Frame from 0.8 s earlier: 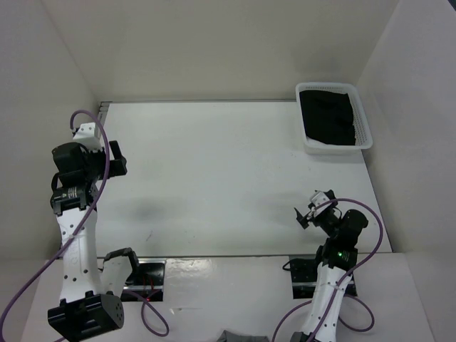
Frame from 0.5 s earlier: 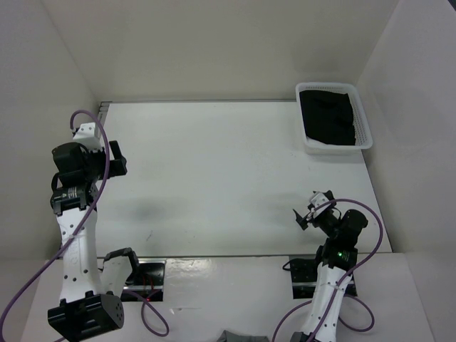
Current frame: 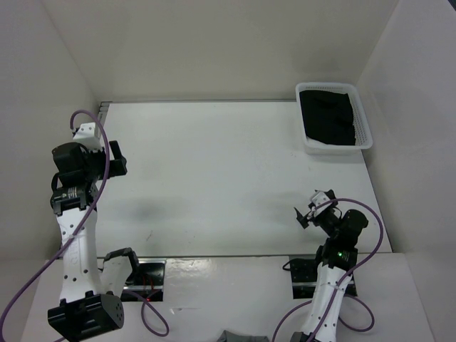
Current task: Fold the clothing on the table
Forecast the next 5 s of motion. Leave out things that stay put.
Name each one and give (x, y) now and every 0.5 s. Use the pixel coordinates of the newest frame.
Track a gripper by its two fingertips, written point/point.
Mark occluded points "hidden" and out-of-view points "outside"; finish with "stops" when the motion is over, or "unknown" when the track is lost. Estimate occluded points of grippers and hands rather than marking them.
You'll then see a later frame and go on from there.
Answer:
black pleated skirt: (328, 118) (328, 118) (328, 118) (328, 118) (328, 118) (328, 118) (328, 118) (328, 118) (328, 118) (328, 116) (292, 107)
robot's right gripper: (295, 206)/(314, 191) (325, 165)/(359, 158) (357, 94)/(385, 96) (309, 118)/(331, 116) (322, 131)/(334, 131) (323, 121)/(323, 121) (306, 53)/(332, 46) (313, 122)/(332, 122) (311, 124)/(329, 124) (320, 124)/(320, 124) (330, 84)/(330, 84)

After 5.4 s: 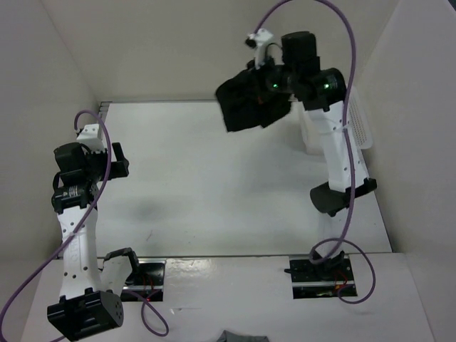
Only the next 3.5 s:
black pleated skirt: (253, 98) (170, 196) (168, 197) (167, 197) (169, 190) (171, 183) (158, 178) (144, 173)
robot's left gripper: (101, 164)/(127, 161) (101, 163)/(127, 161) (117, 169)/(140, 168) (152, 163)/(171, 175) (176, 170)/(185, 182) (182, 158)/(182, 158) (125, 149)/(131, 149) (127, 121)/(146, 123)
robot's right gripper: (246, 89)/(246, 89) (271, 112)/(294, 100) (257, 136)/(276, 124) (248, 167)/(263, 154) (272, 147)/(291, 136) (277, 142)/(298, 131) (273, 145)/(293, 134) (271, 153)/(289, 142)

